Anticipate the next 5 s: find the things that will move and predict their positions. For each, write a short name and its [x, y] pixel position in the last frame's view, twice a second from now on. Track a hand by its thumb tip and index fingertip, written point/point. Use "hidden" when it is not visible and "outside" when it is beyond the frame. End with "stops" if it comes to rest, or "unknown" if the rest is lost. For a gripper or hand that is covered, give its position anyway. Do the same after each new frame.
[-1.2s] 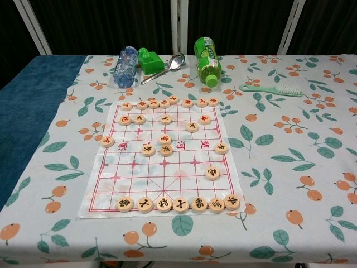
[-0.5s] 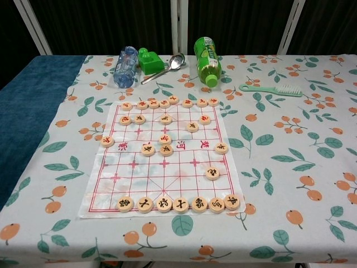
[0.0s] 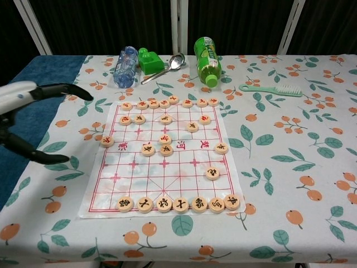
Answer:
wooden xiangqi piece with black character: [148, 150] [148, 150] [148, 150] [148, 150] [147, 150] [147, 142] [148, 123] [150, 117] [151, 119] stops
robot hand: [68, 159]/[92, 99] [121, 163]/[139, 123] [137, 163]/[150, 134] [147, 161]/[155, 142] [145, 159]/[151, 143] [144, 149]/[149, 135] [146, 129]/[150, 116] [148, 123]/[152, 111] [149, 124]/[155, 109] [139, 114]/[152, 86] [116, 92]/[130, 52]

